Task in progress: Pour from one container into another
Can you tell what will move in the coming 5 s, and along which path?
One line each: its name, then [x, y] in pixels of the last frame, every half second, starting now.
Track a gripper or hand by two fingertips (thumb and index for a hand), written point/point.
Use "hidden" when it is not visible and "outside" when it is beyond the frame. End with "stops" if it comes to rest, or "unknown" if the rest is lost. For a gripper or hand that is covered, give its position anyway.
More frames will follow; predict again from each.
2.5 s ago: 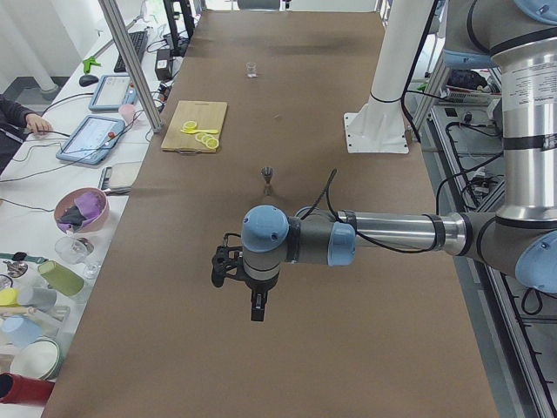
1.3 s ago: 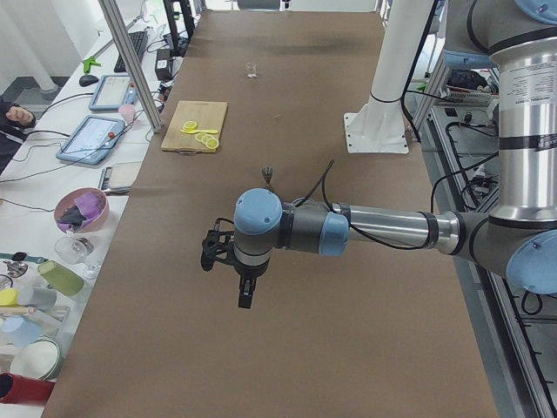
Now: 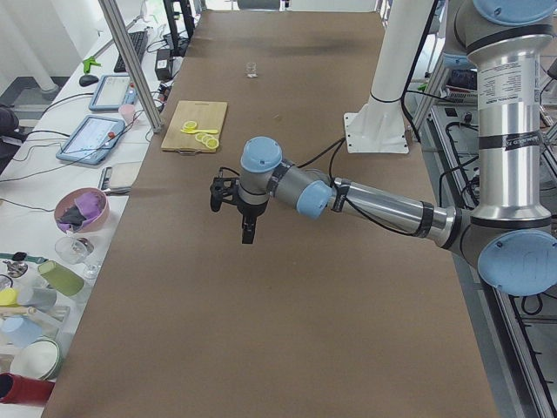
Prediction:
robot's left gripper: [246, 238]/[249, 212] [255, 215]/[255, 190] [265, 197]/[262, 175] [268, 189]/[265, 168] [271, 185]/[268, 165] [277, 182]/[275, 163] [281, 180]/[280, 162] stops
robot's right gripper: [286, 11]/[283, 5] [288, 17]/[284, 11] [289, 18]/[285, 12] [290, 20]/[286, 14] [289, 23]/[286, 17] [285, 32]/[284, 28] [297, 40]/[294, 34] [307, 42]/[303, 33] [307, 47]/[304, 39] [304, 51]/[302, 43] [299, 53]/[297, 44]

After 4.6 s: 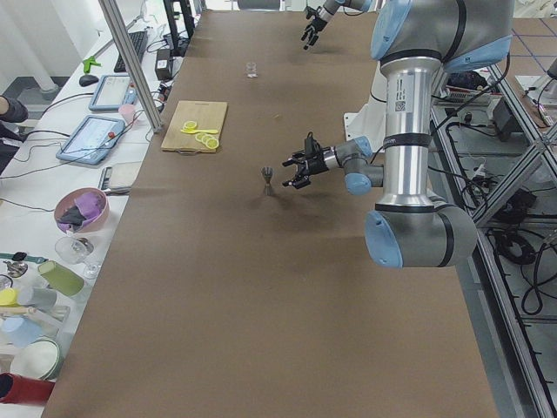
bystander's hand: [4, 103]/[1, 100] outside outside outside [5, 112]/[1, 114] [4, 113]/[1, 115] [3, 114]/[1, 116] [1, 115]/[0, 118] outside outside outside
robot's left gripper: [283, 184]/[283, 166] [280, 181]/[281, 164] [280, 185]/[280, 168] [279, 188]/[279, 170] [278, 189]/[278, 172] [275, 191]/[275, 173] [269, 188]/[269, 171] [266, 191]/[266, 174] stops
robot's right gripper: [304, 52]/[301, 43] [298, 53]/[296, 45] [295, 55]/[294, 46] [293, 56]/[292, 46] [287, 62]/[287, 51] [278, 70]/[279, 60] [273, 72]/[275, 62] [267, 74]/[270, 64] [261, 74]/[265, 65] [259, 73]/[263, 63] [252, 74]/[256, 64]

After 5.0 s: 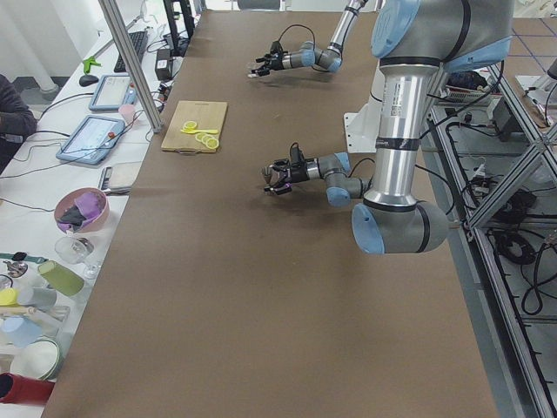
steel jigger: [267, 180] [267, 180] [267, 180] [267, 180] [267, 180] [267, 180] [268, 178] [267, 175] [266, 172] [265, 157] [264, 141]
small clear glass cup: [252, 70] [252, 70] [252, 70] [252, 70] [251, 70] [251, 70] [254, 68] [263, 67] [272, 65] [268, 65] [263, 65]
robot's left gripper: [264, 189]/[264, 172] [264, 188]/[264, 171] [264, 188]/[264, 171] [264, 191]/[264, 173] [264, 191]/[265, 174] [264, 189]/[264, 173] [261, 184]/[261, 179] [261, 183]/[261, 179] [261, 177]/[261, 173] [260, 161]/[260, 157] [259, 146]/[260, 142]
robot's right gripper: [252, 74]/[256, 64] [248, 72]/[253, 63] [246, 74]/[251, 66] [245, 79]/[249, 70] [244, 79]/[248, 71] [244, 78]/[247, 73] [246, 76]/[248, 71] [253, 75]/[255, 70] [267, 75]/[268, 69] [269, 73]/[268, 67] [260, 74]/[259, 67]

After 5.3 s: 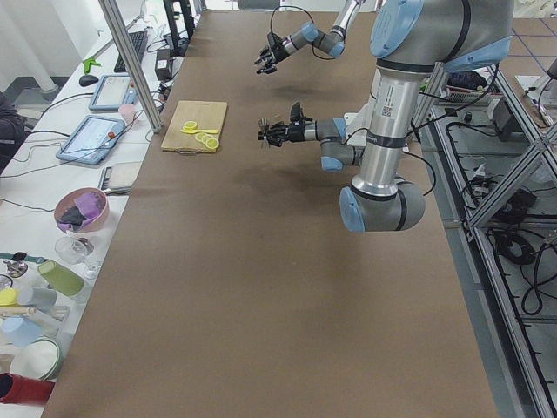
steel jigger: [264, 132] [261, 125] [258, 117] stops
small clear glass cup: [260, 64] [256, 64] [251, 64] [249, 63] [247, 63] [245, 64] [245, 64] [245, 64] [245, 64] [244, 70] [243, 76]
robot's left gripper: [258, 136]/[259, 134] [254, 125]/[255, 122] [251, 119]/[252, 117] stops
robot's right gripper: [256, 75]/[254, 68] [251, 76]/[248, 68] [248, 75]/[245, 68] [248, 74]/[245, 66] [247, 72]/[243, 64] [244, 73]/[240, 64] [239, 74]/[235, 64] [242, 70]/[237, 60] [243, 74]/[237, 63] [241, 73]/[235, 62] [239, 83]/[233, 72]

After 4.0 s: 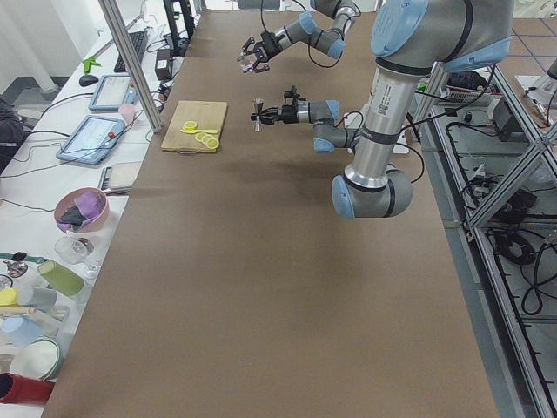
small clear glass cup: [245, 64] [244, 70] [243, 76] [247, 81] [254, 83] [259, 84] [260, 84] [261, 84] [261, 84] [260, 81] [258, 78]
robot's right gripper: [243, 74]/[237, 64] [241, 73]/[235, 63] [239, 84]/[233, 73] [245, 92]/[238, 82] [252, 93]/[245, 84] [257, 94]/[249, 85] [260, 95]/[252, 85] [259, 94]/[251, 85] [260, 93]/[251, 84] [259, 91]/[251, 82] [258, 88]/[250, 79]

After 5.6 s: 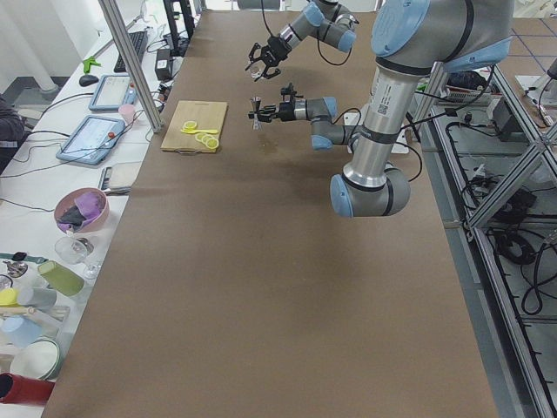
steel jigger: [256, 112] [255, 111] [255, 110] [255, 110] [255, 110] [254, 112] [254, 117] [254, 125] [255, 136] [257, 146] [258, 155]
small clear glass cup: [255, 74] [253, 71] [252, 69] [252, 68] [252, 66] [251, 64] [251, 59] [251, 54] [250, 53] [253, 53] [257, 53]
robot's left gripper: [249, 117]/[250, 115] [249, 114]/[250, 112] [249, 114]/[250, 111] [248, 114]/[250, 111] [249, 114]/[250, 111] [248, 115]/[250, 112] [248, 121]/[249, 119] [248, 129]/[249, 126] [249, 140]/[251, 137] [252, 156]/[253, 153] [254, 169]/[255, 165]
robot's right gripper: [252, 80]/[244, 71] [251, 80]/[243, 70] [251, 78]/[243, 69] [251, 77]/[243, 68] [251, 76]/[243, 67] [251, 76]/[243, 67] [250, 68]/[242, 59] [251, 64]/[243, 55] [250, 64]/[243, 55] [249, 61]/[242, 52] [253, 59]/[247, 50]

